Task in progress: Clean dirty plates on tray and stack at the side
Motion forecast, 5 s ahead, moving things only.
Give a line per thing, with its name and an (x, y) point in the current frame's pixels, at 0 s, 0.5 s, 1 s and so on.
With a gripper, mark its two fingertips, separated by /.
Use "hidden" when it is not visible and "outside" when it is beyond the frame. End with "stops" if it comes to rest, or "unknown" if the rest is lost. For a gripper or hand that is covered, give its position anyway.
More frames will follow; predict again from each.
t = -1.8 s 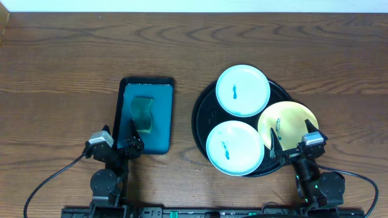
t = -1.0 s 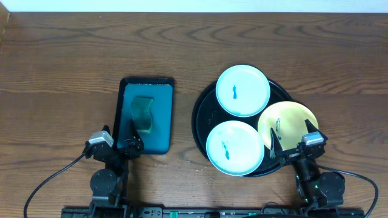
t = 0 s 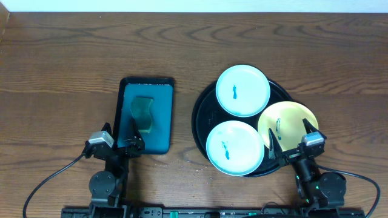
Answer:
green and yellow sponge: (142, 114) (142, 114) (142, 115) (142, 115) (142, 116) (143, 117) (146, 118) (163, 112) (182, 112) (206, 119) (228, 129)
light blue plate: (235, 148) (235, 148) (235, 148) (235, 148) (235, 148) (235, 148) (235, 148) (235, 148) (231, 141) (231, 137) (232, 135)
light blue plate: (243, 91) (243, 91) (243, 91) (243, 91) (243, 91) (243, 91) (243, 91) (243, 91) (244, 88) (247, 86) (250, 84)
robot's left gripper: (108, 121)/(132, 119) (107, 98)/(133, 94) (125, 95)/(148, 91) (140, 113)/(149, 111) (138, 107)/(152, 103) (140, 108)/(147, 106) (142, 107)/(143, 107) (164, 100)/(166, 99) (185, 104)/(186, 104) (211, 109)/(213, 108) (232, 126)/(234, 126)
robot's right gripper: (271, 129)/(303, 120) (276, 105)/(311, 96) (261, 85)/(290, 81) (260, 88)/(284, 85) (260, 88)/(284, 85) (260, 91)/(283, 88) (255, 111)/(269, 110) (257, 147)/(266, 147) (256, 143)/(256, 143) (258, 137)/(258, 137) (258, 136)/(258, 136)

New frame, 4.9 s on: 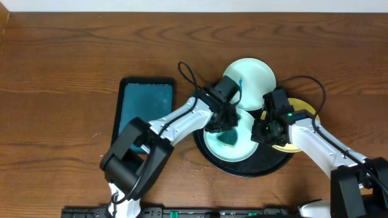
green and yellow sponge: (227, 129) (229, 131) (231, 132) (228, 132) (205, 120) (170, 111) (139, 109) stops
light blue plate: (232, 135) (232, 134) (233, 132) (233, 130) (231, 130) (234, 127) (240, 115) (238, 108) stops
light blue plate: (249, 84) (253, 84) (257, 84) (261, 84) stops
yellow plate: (290, 125) (292, 127) (293, 129) (293, 131) stops
robot's left gripper: (232, 125)/(233, 125) (215, 126)/(217, 126) (240, 124)/(242, 124) (231, 133)/(232, 133) (207, 118)/(209, 118) (166, 93)/(167, 93) (137, 100)/(139, 100) stops
robot's right gripper: (258, 136)/(258, 136) (257, 136)/(257, 136) (259, 136)/(259, 136) (259, 136)/(259, 136) (256, 136)/(256, 136) (260, 133)/(260, 133) (267, 106)/(267, 106) (261, 101)/(261, 101) (252, 104)/(252, 104) stops

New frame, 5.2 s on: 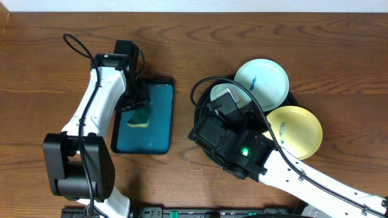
green and yellow sponge: (139, 111) (140, 111) (140, 111) (140, 111) (140, 111) (140, 111) (141, 111) (143, 111) (144, 116) (149, 116) (188, 116)
light blue plate: (235, 108) (288, 92) (335, 98) (349, 110) stops
yellow plate: (292, 133) (292, 133) (292, 133) (292, 133) (291, 133) (289, 133) (268, 133) (242, 133) (237, 133) stops
robot's left gripper: (138, 101)/(139, 101) (138, 101)/(140, 101) (139, 101)/(140, 101) (138, 101)/(140, 100) (138, 101)/(140, 100) (138, 101)/(140, 101) (138, 101)/(140, 101) (142, 102)/(143, 101) (143, 108)/(145, 107) (142, 118)/(144, 118) (190, 101)/(191, 101)
robot's right gripper: (255, 102)/(255, 102) (305, 95)/(305, 95) (375, 115)/(375, 115) (360, 109)/(366, 120) (319, 117)/(336, 124) (315, 133)/(322, 136) (307, 139)/(307, 139) (270, 134)/(270, 134) (262, 133)/(262, 133) stops

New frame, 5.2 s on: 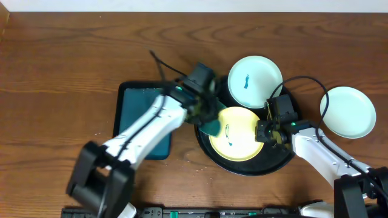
green and yellow sponge: (212, 117) (232, 131) (234, 129) (235, 129) (233, 135) (213, 121) (181, 102) (139, 107) (139, 111) stops
light blue plate: (255, 82) (255, 82) (258, 82) (261, 82) (261, 82) (264, 83) (263, 83) stops
yellow plate: (237, 134) (236, 134) (235, 132) (234, 132) (234, 132) (234, 130) (234, 131) (244, 120) (242, 114) stops
robot's left gripper: (215, 111)/(216, 111) (235, 129)/(236, 129) (216, 123)/(217, 123) (245, 129)/(246, 129) (230, 134)/(232, 134) (212, 120)/(213, 120) (179, 93)/(180, 92) (138, 96)/(139, 96) (136, 103)/(138, 103) stops
robot's right gripper: (262, 132)/(262, 132) (262, 132)/(262, 132) (261, 133)/(261, 133) (260, 133)/(260, 133) (260, 133)/(260, 133) (259, 133)/(259, 133) (261, 134)/(261, 134) (272, 114)/(272, 114) (268, 106)/(268, 106) (255, 105)/(255, 105) (255, 105)/(255, 105)

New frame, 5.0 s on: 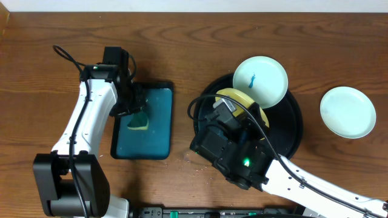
green and yellow sponge: (139, 113) (139, 113) (139, 113) (139, 112) (139, 112) (139, 112) (139, 112) (139, 112) (141, 113) (147, 121) (155, 108)
light blue plate: (260, 82) (260, 82) (260, 82) (260, 82) (260, 82) (260, 82) (258, 83) (259, 99) (240, 128) stops
yellow plate: (242, 113) (241, 113) (256, 109) (314, 102) (341, 103) (348, 111) stops
robot's left gripper: (137, 103)/(138, 102) (137, 103)/(138, 102) (137, 103)/(138, 102) (137, 101)/(138, 101) (137, 101)/(138, 101) (137, 101)/(138, 101) (137, 101)/(138, 101) (137, 101)/(138, 101) (140, 103)/(141, 102) (147, 114)/(148, 114) (149, 101)/(150, 100)
robot's right gripper: (255, 105)/(255, 105) (255, 104)/(255, 104) (265, 102)/(265, 102) (337, 98)/(337, 98) (367, 120)/(374, 130) (307, 82)/(322, 87) (283, 85)/(284, 86) (287, 103)/(287, 103) (267, 129)/(267, 129) (268, 126)/(268, 126) (268, 125)/(268, 125)

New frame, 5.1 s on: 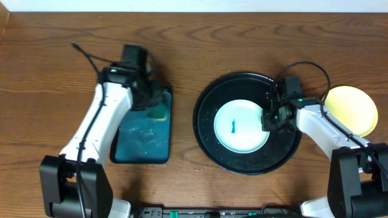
green and yellow sponge: (157, 105) (228, 110) (227, 116) (228, 120) (241, 124) (234, 122) (209, 109) (186, 104) (164, 114) (143, 124) (143, 125)
light blue plate: (242, 126) (241, 125) (241, 125) (240, 124) (239, 124) (239, 124) (239, 124) (238, 124) (238, 124) (238, 124) (248, 113)
robot's left gripper: (160, 93)/(161, 93) (232, 105)/(233, 106) (240, 121)/(242, 121) (221, 117)/(222, 117) (252, 123)/(253, 123) (237, 122)/(238, 122) (215, 111)/(216, 111) (160, 87)/(161, 87) (137, 109)/(144, 107) (135, 109)/(148, 106) (129, 105)/(152, 100)
robot's right gripper: (268, 123)/(268, 123) (267, 123)/(267, 123) (267, 123)/(267, 123) (266, 124)/(266, 124) (266, 124)/(266, 124) (266, 125)/(266, 125) (265, 126)/(265, 126) (270, 124)/(270, 124) (270, 119)/(276, 118) (264, 123)/(264, 123) (276, 110)/(276, 110)

